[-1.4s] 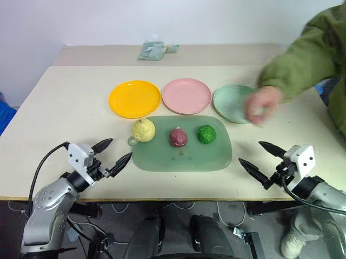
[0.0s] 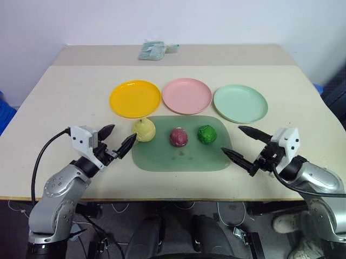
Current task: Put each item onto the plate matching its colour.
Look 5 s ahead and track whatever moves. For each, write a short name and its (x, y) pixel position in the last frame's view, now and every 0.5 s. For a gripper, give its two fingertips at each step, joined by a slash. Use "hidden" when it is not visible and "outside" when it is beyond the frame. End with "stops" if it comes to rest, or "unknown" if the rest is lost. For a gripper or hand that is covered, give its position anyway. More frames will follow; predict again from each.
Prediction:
yellow pear: (143, 130) (143, 129) (143, 129) (142, 124) (133, 100) hidden hidden (135, 104) hidden (135, 104) (126, 106)
dark red round fruit: (178, 137) (178, 137) (178, 137) (179, 137) (180, 137) (181, 137) (181, 137) (181, 137) (172, 83) (175, 93) (186, 86)
left gripper: (115, 125)/(137, 133) (123, 121)/(141, 127) (132, 118)/(147, 123) (136, 112)/(149, 116) (125, 91)/(141, 92) (124, 90)/(150, 92) (155, 109)/(174, 119) (181, 125)/(192, 141) (166, 78)/(180, 83) (159, 79)/(186, 81) (158, 88)/(177, 98)
right gripper: (238, 126)/(221, 147) (226, 127)/(212, 150) (221, 127)/(208, 151) (218, 126)/(206, 150) (216, 122)/(203, 145) (218, 120)/(203, 142) (221, 122)/(206, 143) (223, 123)/(208, 144) (226, 122)/(210, 143) (228, 119)/(211, 140) (221, 119)/(204, 138)

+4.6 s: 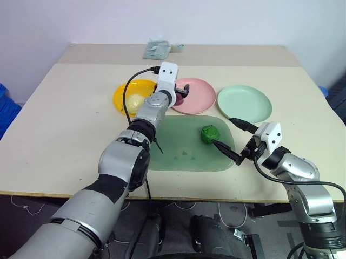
yellow pear: (135, 104) (124, 106) (130, 105) (130, 105) (130, 105) (129, 105) stops
dark red round fruit: (176, 98) (188, 83) (192, 83) (197, 86) (195, 85) (195, 85) stops
small green cabbage: (210, 135) (202, 133) (203, 130) (203, 128) (210, 121) (211, 119) (212, 118) (214, 116) (217, 112) (230, 95) (234, 98)
left gripper: (158, 83)/(188, 84) (157, 90)/(175, 102) (150, 120)/(162, 142) (145, 119)/(158, 141) (145, 120)/(158, 142) (145, 122)/(160, 144) (146, 121)/(160, 143) (147, 121)/(161, 143) (147, 121)/(161, 144) (143, 120)/(159, 141) (125, 112)/(147, 127)
right gripper: (228, 119)/(211, 140) (220, 119)/(203, 138) (200, 120)/(185, 138) (198, 120)/(195, 125) (206, 114)/(190, 129) (208, 110)/(192, 124) (208, 107)/(192, 122) (214, 107)/(199, 119) (219, 106)/(207, 114) (234, 89)/(221, 96) (242, 89)/(222, 99)

